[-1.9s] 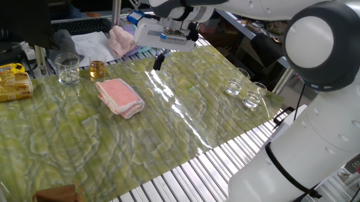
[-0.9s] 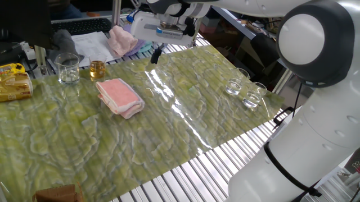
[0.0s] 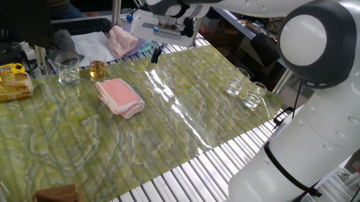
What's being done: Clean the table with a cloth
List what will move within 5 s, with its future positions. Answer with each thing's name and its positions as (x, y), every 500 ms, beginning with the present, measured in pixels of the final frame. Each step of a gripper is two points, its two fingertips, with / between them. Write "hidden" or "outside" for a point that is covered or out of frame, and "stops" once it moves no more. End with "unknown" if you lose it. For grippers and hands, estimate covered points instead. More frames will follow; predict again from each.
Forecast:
gripper: (154, 62)/(154, 62) (154, 62)/(154, 62) (154, 62)/(154, 62) (165, 64)/(143, 61) (164, 64)/(142, 61) (159, 66)/(137, 64) (154, 70)/(132, 68) (150, 74)/(129, 71) (148, 77)/(127, 74) stops

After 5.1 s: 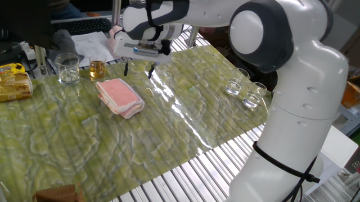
pink cloth: (120, 98) (120, 98) (120, 98) (119, 98) (117, 98) (117, 98) (118, 98) (119, 98) (120, 98) (127, 94) (133, 92)
gripper: (148, 78)/(127, 75) (144, 80)/(123, 77) (141, 87)/(121, 85) (139, 93)/(120, 92) (135, 97)/(115, 95) (134, 98)/(114, 96) (134, 98)/(114, 96) (134, 98)/(114, 96) (134, 98)/(114, 96) (130, 94)/(127, 94) (140, 88)/(137, 88)

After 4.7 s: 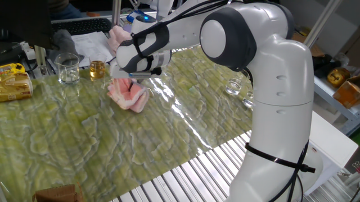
pink cloth: (128, 94) (136, 91) (142, 88) (146, 87) (148, 85) (148, 85) (147, 85) (144, 88) (139, 92) (136, 95) (136, 96)
gripper: (133, 92)/(130, 92) (144, 86)/(140, 87) (149, 84)/(146, 85) (151, 84)/(148, 84) (153, 82)/(150, 82) (154, 80)/(151, 80) (154, 80)/(151, 81) (149, 84)/(146, 85) (145, 90)/(142, 91) (141, 94)/(138, 94) (141, 93)/(138, 93)

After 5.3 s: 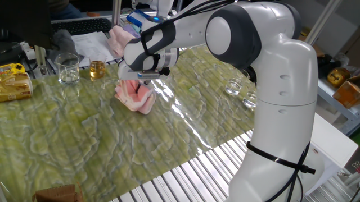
pink cloth: (136, 96) (136, 96) (136, 96) (136, 95) (137, 95) (143, 91) (152, 89) (157, 88) (154, 90) (148, 93) (143, 95)
gripper: (141, 93)/(138, 93) (143, 93)/(140, 93) (143, 93)/(139, 93) (142, 93)/(139, 93) (143, 92)/(140, 92) (149, 89)/(146, 89) (158, 86)/(155, 86) (163, 84)/(160, 85) (159, 88)/(156, 88) (155, 90)/(151, 90) (149, 93)/(146, 93)

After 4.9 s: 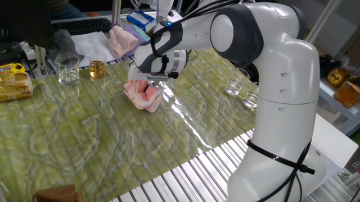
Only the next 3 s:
gripper: (150, 93)/(147, 93) (149, 93)/(146, 93) (149, 93)/(146, 93) (156, 94)/(138, 94) (157, 91)/(139, 91) (160, 83)/(141, 83) (162, 73)/(142, 73)

